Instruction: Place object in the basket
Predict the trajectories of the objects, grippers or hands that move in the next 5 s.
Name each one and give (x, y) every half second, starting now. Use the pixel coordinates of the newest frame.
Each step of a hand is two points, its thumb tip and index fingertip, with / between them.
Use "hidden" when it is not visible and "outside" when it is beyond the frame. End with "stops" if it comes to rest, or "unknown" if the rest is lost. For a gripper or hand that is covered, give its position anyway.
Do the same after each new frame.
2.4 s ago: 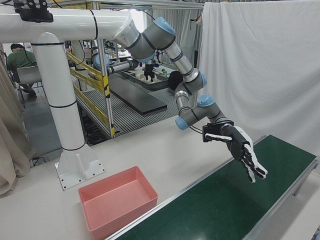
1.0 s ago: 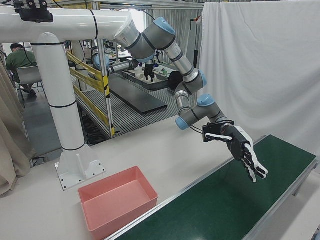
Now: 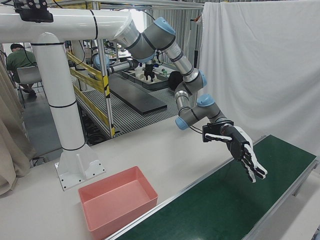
clear plastic bottle with red cap: hidden hidden hidden hidden hidden hidden hidden hidden (135, 239) (146, 239) (157, 238)
five-fingered robot hand: (206, 136)/(266, 173) (206, 136)/(266, 173) (206, 136)/(266, 173) (206, 136)/(266, 173) (205, 137)/(266, 175) (204, 140)/(265, 179) (204, 144)/(264, 183) (199, 151)/(259, 193) (193, 159)/(253, 205) (194, 162)/(258, 207) (191, 166)/(256, 212)

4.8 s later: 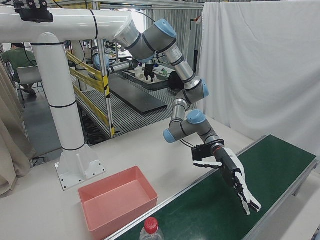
clear plastic bottle with red cap: (152, 239) (161, 236) (171, 233) (179, 227) (187, 220) (195, 214) (188, 203) (175, 189) (163, 176) (149, 177) (133, 182)
five-fingered robot hand: (194, 164)/(261, 208) (187, 169)/(251, 216) (180, 175)/(242, 225) (176, 180)/(239, 234) (174, 185)/(238, 239) (174, 189)/(236, 239) (165, 185)/(215, 226) (153, 177)/(189, 208) (141, 170)/(162, 189) (130, 162)/(142, 184) (118, 154)/(123, 183)

